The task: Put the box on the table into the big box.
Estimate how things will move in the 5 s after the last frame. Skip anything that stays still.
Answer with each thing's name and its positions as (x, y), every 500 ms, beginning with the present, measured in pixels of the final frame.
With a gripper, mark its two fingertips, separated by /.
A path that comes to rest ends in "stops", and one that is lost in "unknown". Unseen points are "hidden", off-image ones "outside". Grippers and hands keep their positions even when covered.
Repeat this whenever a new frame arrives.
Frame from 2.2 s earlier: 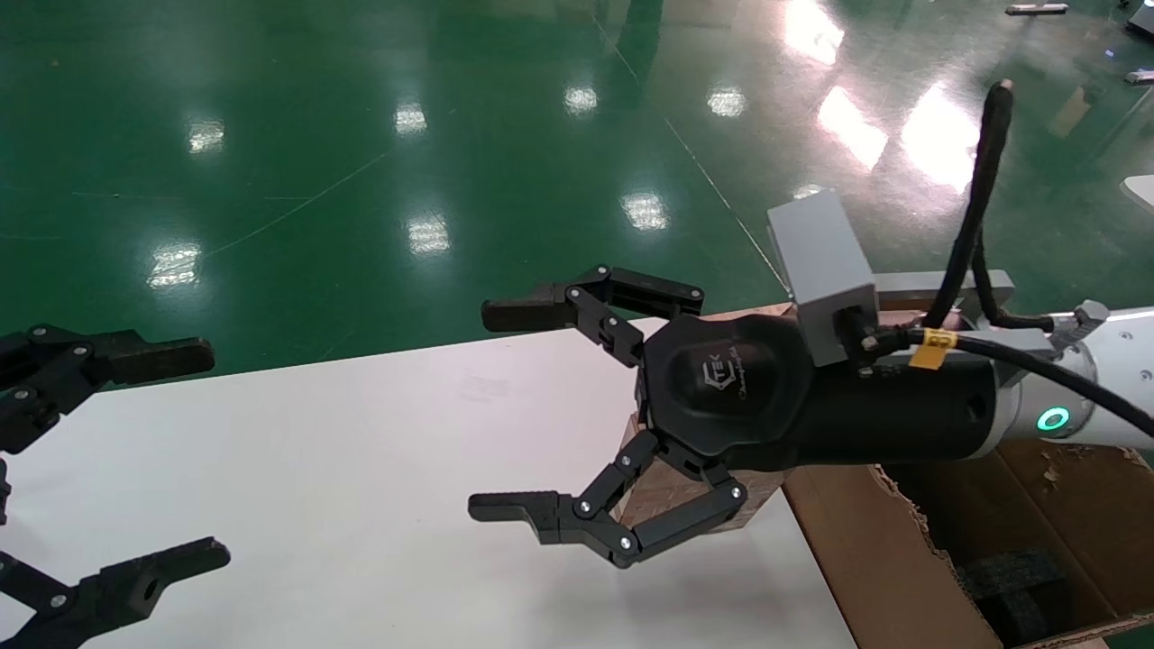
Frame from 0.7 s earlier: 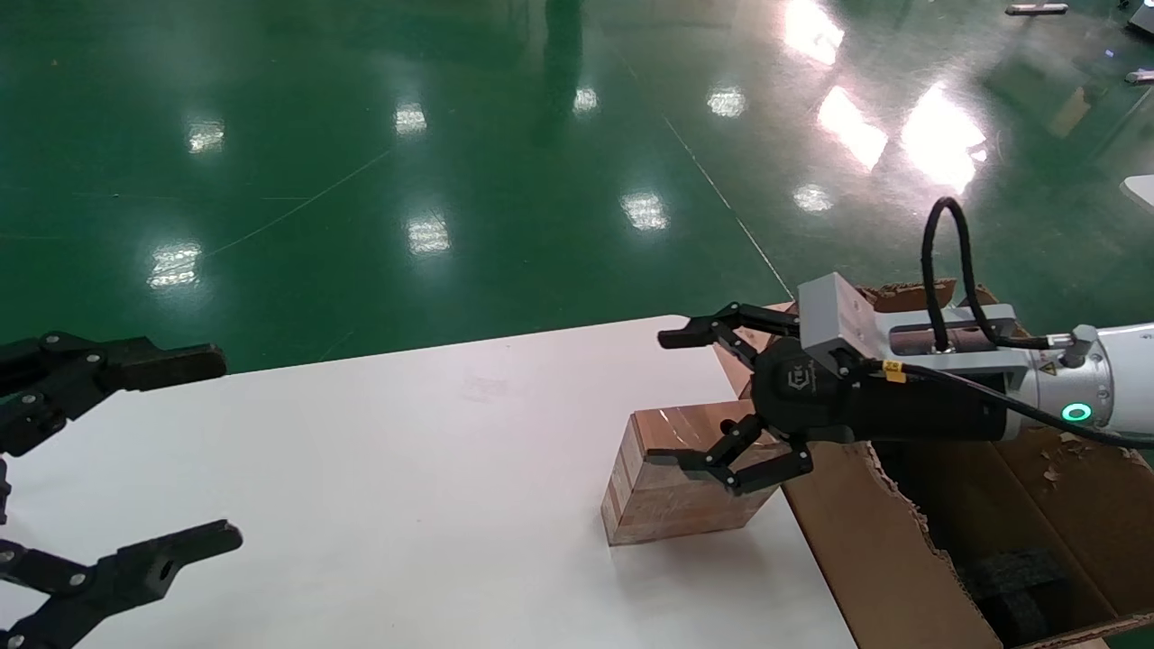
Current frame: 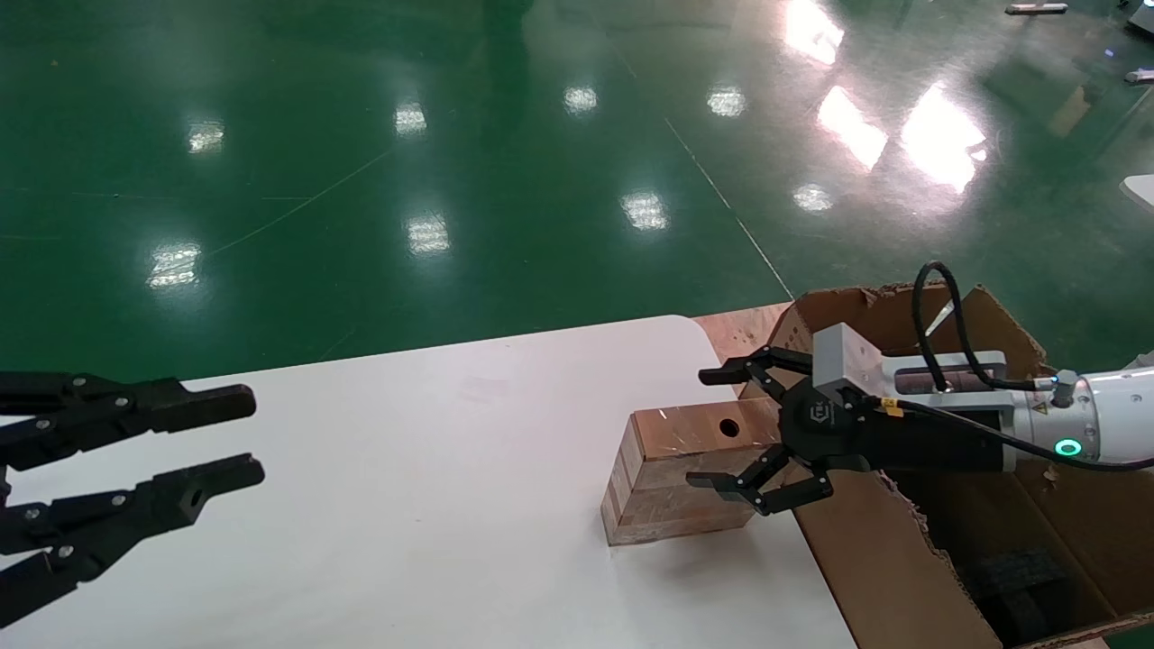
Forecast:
small taped cardboard box: (694, 471) (694, 471) (694, 471) (694, 471) (694, 471) (695, 470) (696, 470) (697, 469) (743, 332) (864, 246) (1004, 325)
robot's left gripper: (137, 480)/(133, 408) (142, 451)/(141, 432) (143, 446)/(142, 437) (143, 446)/(142, 437) (142, 446)/(142, 437) (142, 452)/(140, 431) (135, 484)/(131, 405) (113, 526)/(107, 379) (99, 544)/(94, 370) stops
robot's right gripper: (685, 469)/(693, 388) (692, 475)/(701, 396) (699, 482)/(706, 404) (705, 481)/(712, 403) (705, 480)/(713, 403) (705, 479)/(712, 403) (701, 473)/(707, 408) (693, 456)/(697, 417) (711, 329)/(718, 295) (927, 197)/(946, 164) (1006, 278)/(1028, 257)

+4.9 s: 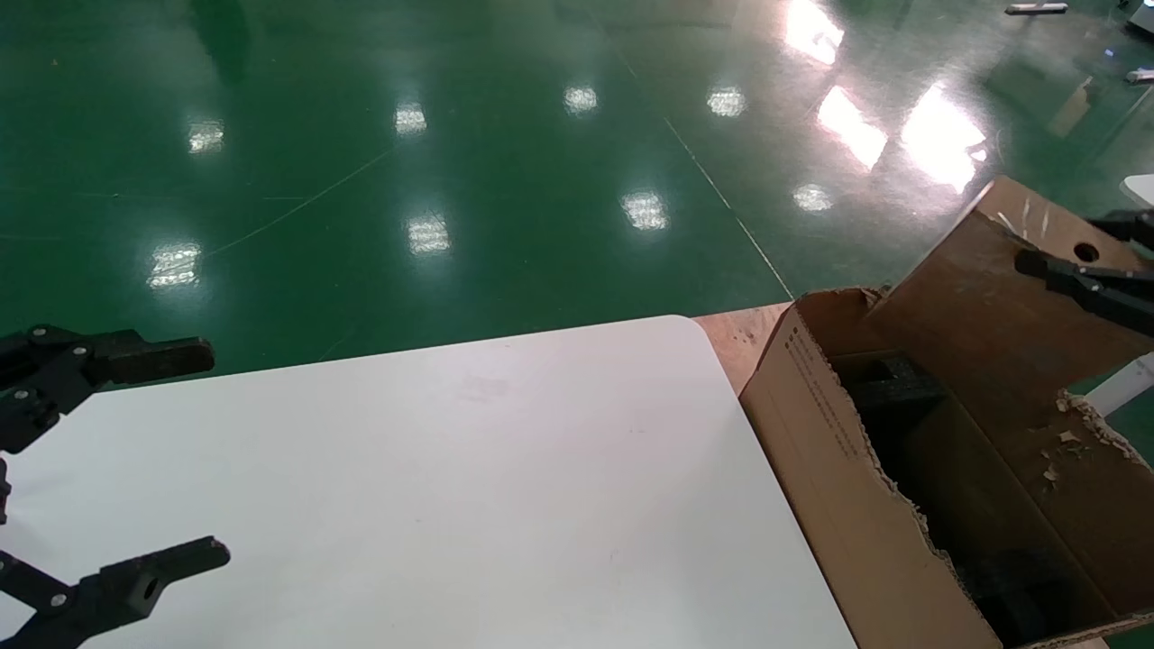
small taped cardboard box: (1004, 306) (1003, 398) (1035, 438) (1027, 448) (1020, 458) (1012, 464) (1013, 469) (1006, 472) (987, 469) (973, 481) (961, 497)
robot's left gripper: (98, 545)/(93, 369) (105, 537)/(100, 373) (127, 503)/(121, 392) (141, 463)/(138, 421) (142, 446)/(141, 436) (142, 445)/(142, 437) (142, 445)/(142, 437) (142, 446)/(141, 435) (140, 466)/(137, 418) (124, 508)/(118, 388) (103, 538)/(97, 372)
robot's right gripper: (1001, 261)/(1023, 238) (1026, 337)/(1050, 324) (1071, 373)/(1099, 365) (1069, 393)/(1097, 388) (1055, 408)/(1082, 404) (1044, 415)/(1071, 411) (1041, 419)/(1068, 415) (1041, 421)/(1068, 417) (1039, 425)/(1075, 420) (1006, 391)/(1061, 379) (921, 283)/(981, 249)

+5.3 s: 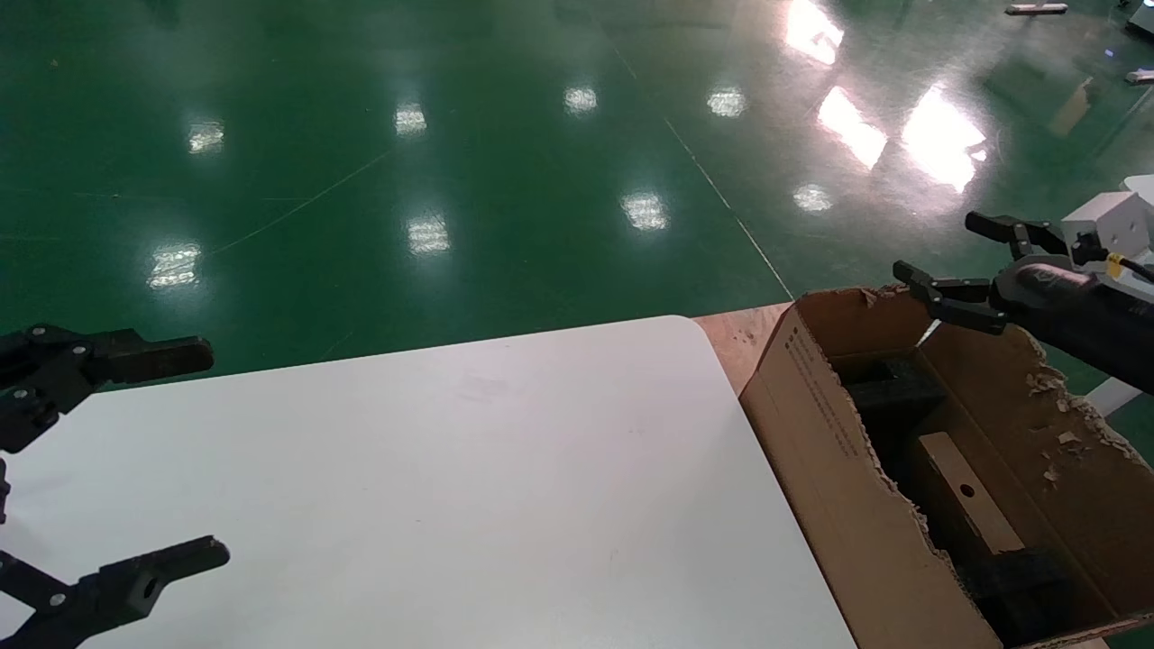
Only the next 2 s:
robot's right gripper: (901, 263)/(959, 223) (838, 243)/(889, 198) (734, 235)/(774, 177) (627, 275)/(656, 195) (516, 403)/(532, 279)

